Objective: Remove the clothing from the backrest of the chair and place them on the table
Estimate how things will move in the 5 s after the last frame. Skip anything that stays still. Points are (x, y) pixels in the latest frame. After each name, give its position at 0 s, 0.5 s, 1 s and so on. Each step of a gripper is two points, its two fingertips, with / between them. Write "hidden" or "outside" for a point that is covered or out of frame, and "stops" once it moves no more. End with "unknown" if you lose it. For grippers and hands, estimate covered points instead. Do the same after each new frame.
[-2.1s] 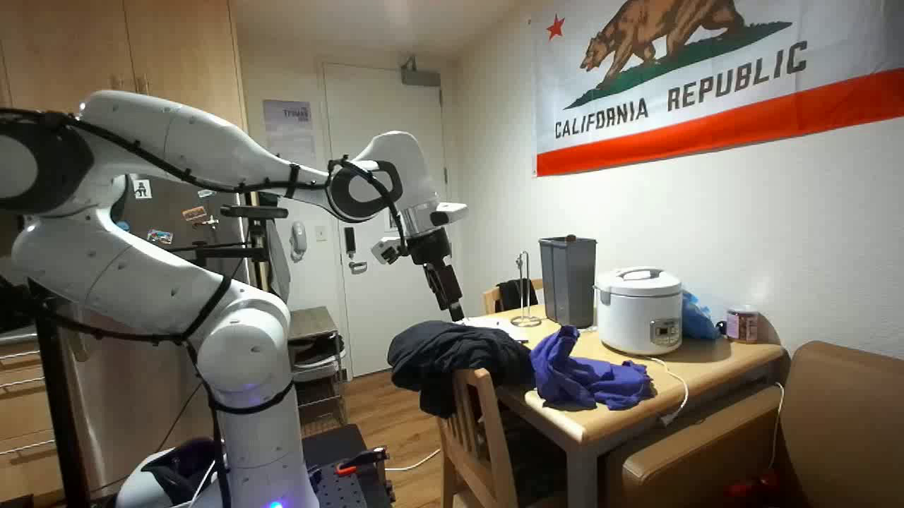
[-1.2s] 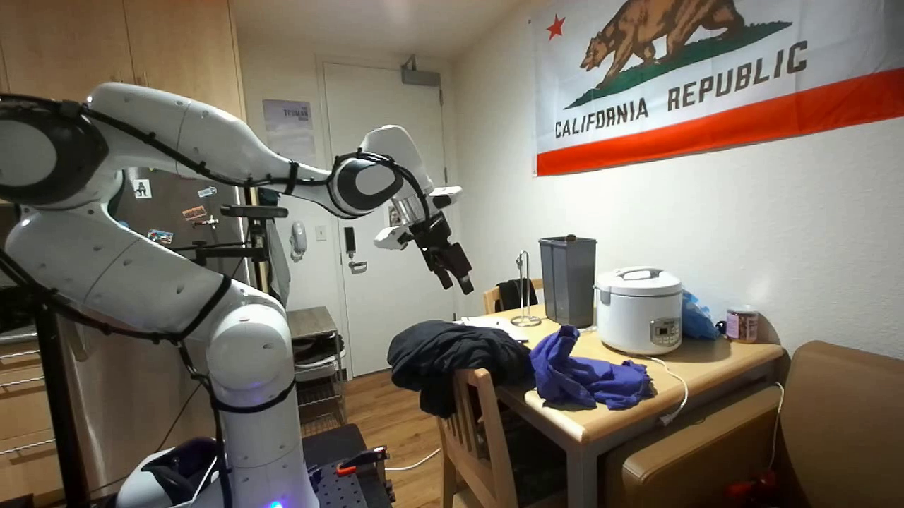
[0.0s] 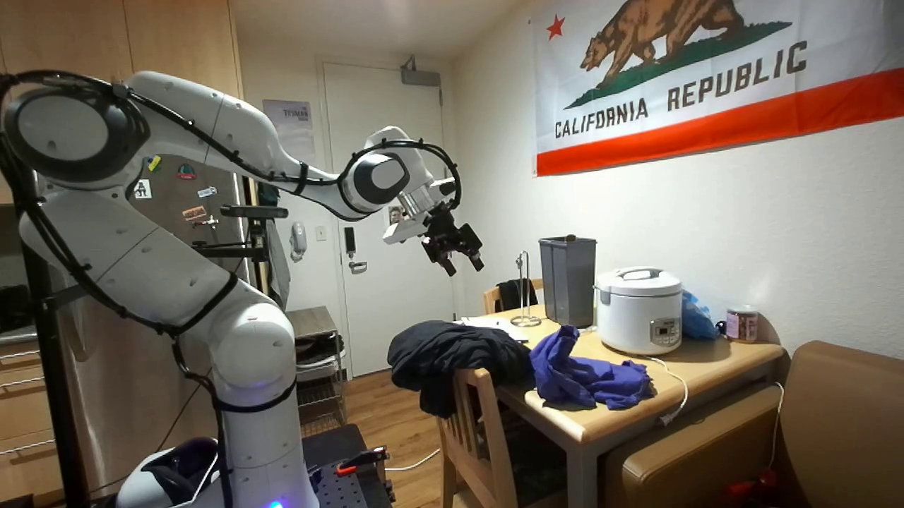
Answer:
gripper: (481, 268)/(455, 274) (471, 253)/(443, 261) (474, 250)/(446, 260) (476, 251)/(448, 259) (472, 258)/(444, 266) (481, 274)/(453, 282) (483, 283)/(456, 291) (481, 285)/(453, 293) (482, 299)/(454, 305) (486, 315)/(458, 319) (482, 331)/(455, 333)

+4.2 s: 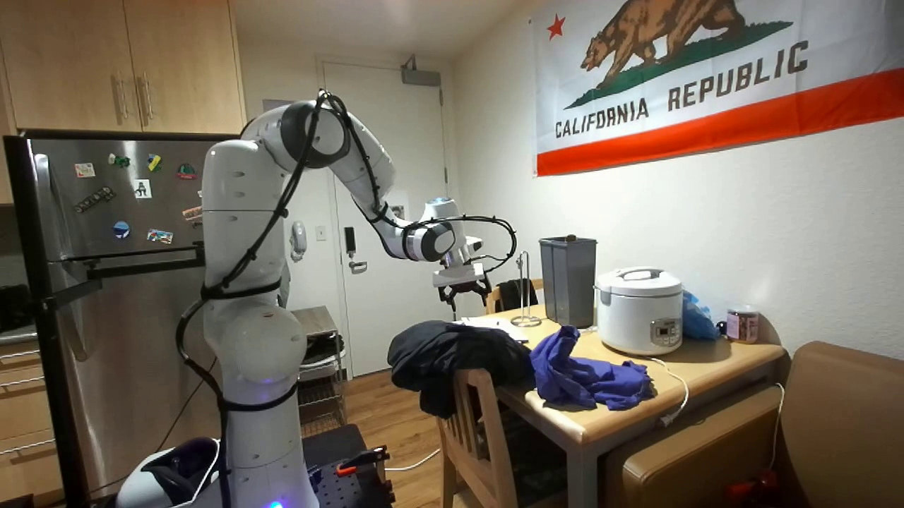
black jacket: (460, 357) (460, 357) (460, 357) (461, 355) (463, 347) (465, 340) (471, 327) (480, 311) (494, 292) (502, 279) (502, 280)
gripper: (484, 304)/(456, 309) (485, 324)/(456, 327) (479, 334)/(458, 335) (470, 336)/(466, 336) (473, 317)/(472, 317) (479, 281)/(478, 282) (490, 264)/(489, 264) (493, 225)/(493, 225) (496, 183)/(496, 184) (493, 167)/(493, 168) (494, 170)/(494, 171)

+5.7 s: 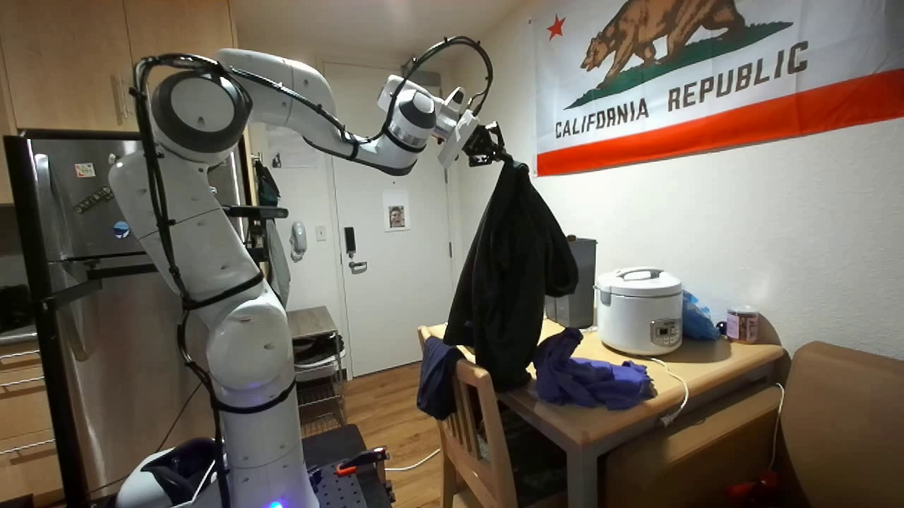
black jacket: (511, 271) (528, 263) (538, 247) (540, 246) (544, 246) (553, 229) (566, 247) (581, 279) (580, 292) (577, 314) (571, 329)
gripper: (510, 159)/(509, 160) (525, 138)/(524, 139) (538, 114)/(537, 116) (538, 112)/(537, 114) (544, 114)/(543, 116) (551, 93)/(550, 94) (566, 135)/(566, 136) (579, 163)/(578, 164) (581, 186)/(580, 187) (572, 216)/(571, 216) (561, 238)/(559, 238)

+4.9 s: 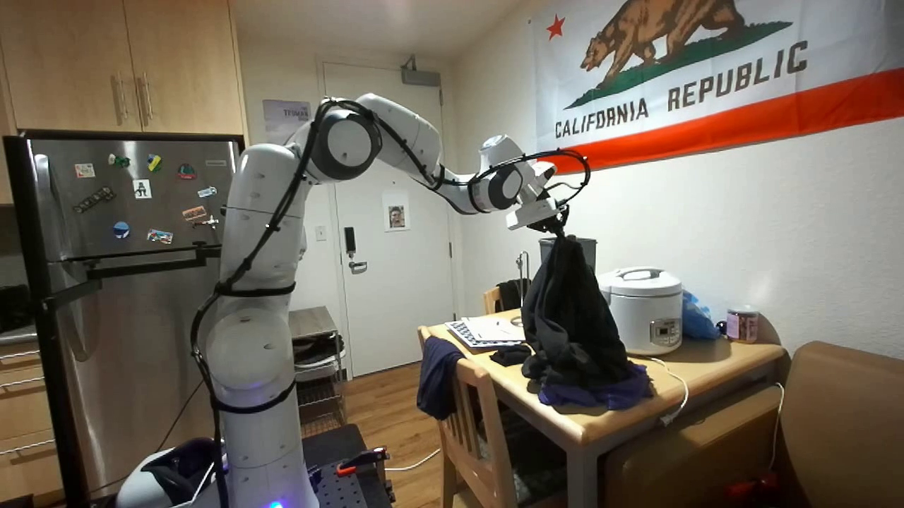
black jacket: (572, 327) (566, 337) (561, 350) stops
gripper: (562, 235)/(561, 236) (559, 246)/(552, 248) (569, 233)/(546, 239) (544, 194)/(516, 206) (504, 185)/(476, 197) (503, 186)/(475, 198) (498, 228)/(469, 235) (490, 285)/(460, 285) (482, 304)/(452, 301) (474, 312)/(444, 309) (457, 334)/(428, 329)

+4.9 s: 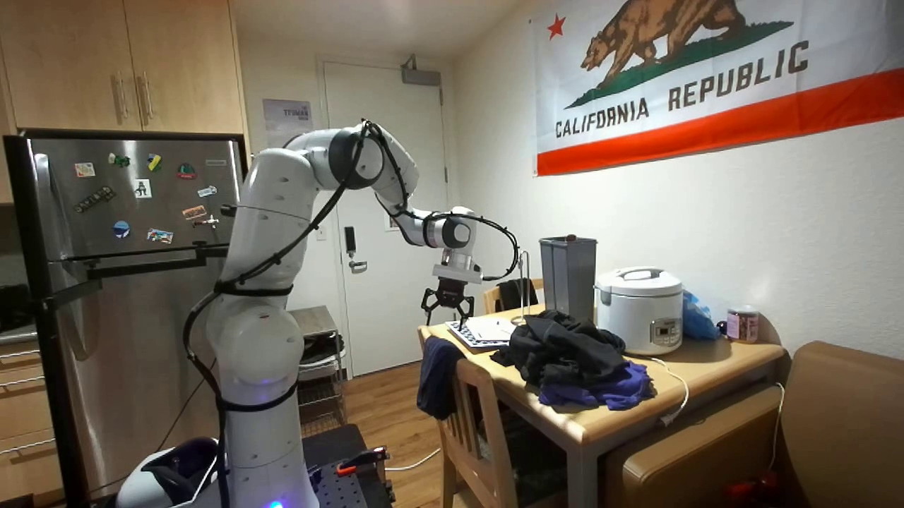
navy blue garment: (444, 377) (442, 377) (441, 377) (441, 376) (443, 370) (450, 358) (456, 346) (468, 319) (476, 296) (477, 289) (484, 282)
gripper: (459, 331)/(430, 326) (453, 349)/(425, 343) (453, 351)/(434, 347) (447, 350)/(444, 349) (447, 348)/(445, 347) (459, 321)/(456, 321) (467, 293)/(465, 293) (474, 258)/(471, 258) (478, 231)/(476, 232) (478, 223)/(476, 224) (482, 221)/(480, 223)

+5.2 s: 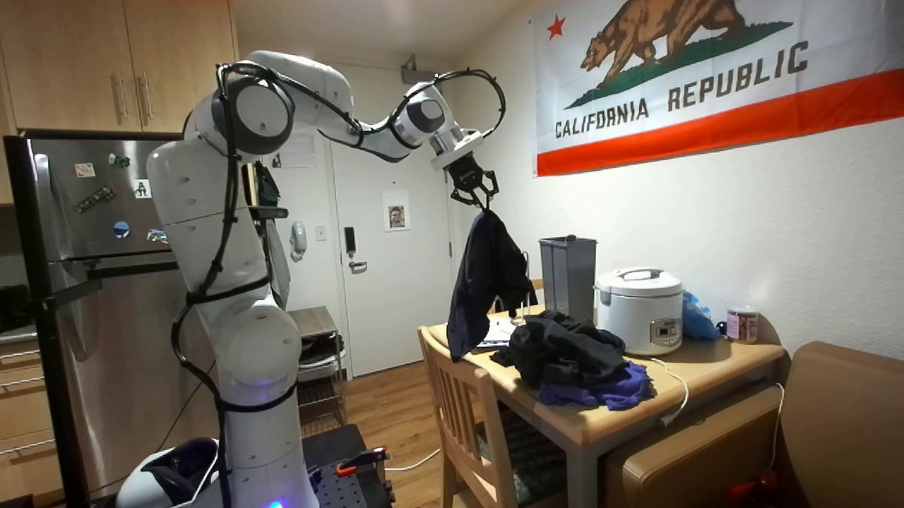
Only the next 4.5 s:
navy blue garment: (489, 278) (505, 258) (521, 239) (534, 224) (540, 232) (552, 244) (554, 257) (553, 270) (551, 281) (548, 291)
gripper: (490, 212)/(487, 213) (510, 188)/(508, 190) (529, 159)/(527, 161) (532, 156)/(530, 157) (540, 164)/(539, 166) (551, 177)/(549, 178) (556, 195)/(554, 197) (553, 214)/(552, 216) (551, 232)/(549, 233) (550, 251)/(547, 252)

